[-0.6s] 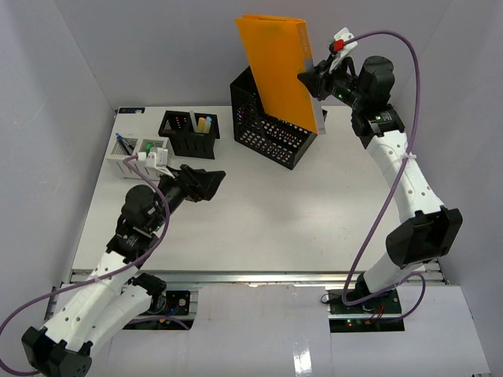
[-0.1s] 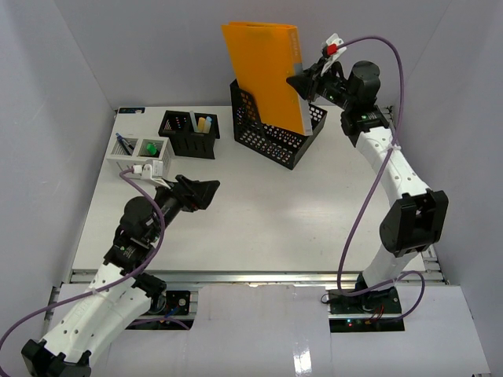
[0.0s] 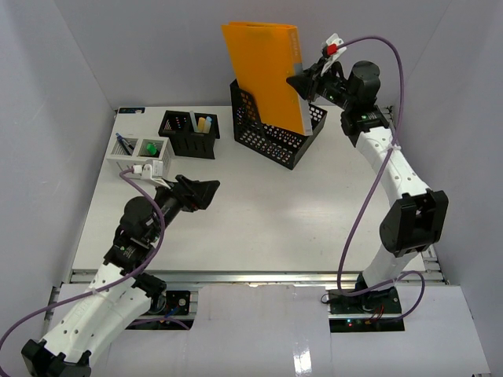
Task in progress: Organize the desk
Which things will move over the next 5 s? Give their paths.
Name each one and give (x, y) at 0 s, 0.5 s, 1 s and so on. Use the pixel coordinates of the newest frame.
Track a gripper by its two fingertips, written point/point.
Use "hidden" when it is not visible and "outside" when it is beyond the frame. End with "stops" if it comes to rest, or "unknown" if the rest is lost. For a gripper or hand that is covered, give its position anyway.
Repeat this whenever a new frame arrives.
orange folder: (269, 76) (269, 87) (269, 97) (270, 98) (269, 96) (269, 91) (269, 90) (268, 94) (266, 93) (260, 91) (254, 90)
robot's left gripper: (200, 181)/(218, 181) (202, 183)/(219, 182) (204, 182)/(222, 181) (206, 184)/(224, 182) (208, 183)/(226, 182) (208, 182)/(226, 181) (208, 182)/(226, 181) (210, 182)/(228, 181) stops
robot's right gripper: (288, 78)/(291, 76) (288, 100)/(290, 98) (289, 104)/(291, 102) (289, 103)/(291, 101) (288, 104)/(290, 101) (290, 99)/(292, 96) (292, 91)/(294, 89) (287, 101)/(289, 99) (283, 105)/(286, 103) (282, 99)/(285, 96) (272, 104)/(275, 102)

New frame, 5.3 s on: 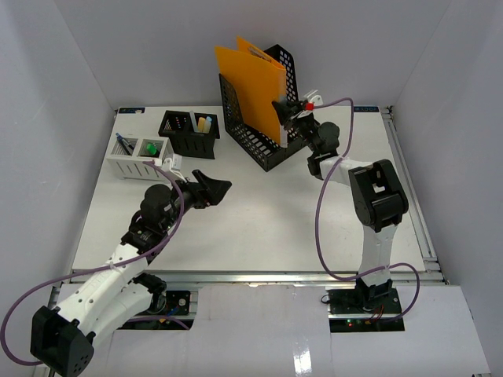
orange folder: (255, 92) (260, 90) (254, 86) (242, 94) (236, 101) (240, 103) (249, 108) (253, 100) (254, 97) (250, 100) (244, 104)
robot's left gripper: (213, 184)/(230, 182) (214, 182)/(231, 180) (216, 180)/(233, 178) (221, 176)/(238, 174) (230, 130)/(250, 126) (232, 105)/(256, 96) (243, 104)/(245, 102) (253, 95)/(253, 95) (257, 102)/(257, 102) (252, 107)/(269, 107) (249, 110)/(277, 110)
robot's right gripper: (273, 101)/(276, 99) (280, 95)/(282, 93) (274, 90)/(276, 89) (268, 113)/(273, 107) (253, 126)/(262, 112) (257, 125)/(267, 111) (275, 151)/(286, 135) (292, 161)/(304, 146) (299, 168)/(310, 155) (300, 172)/(310, 159) (304, 169)/(314, 156)

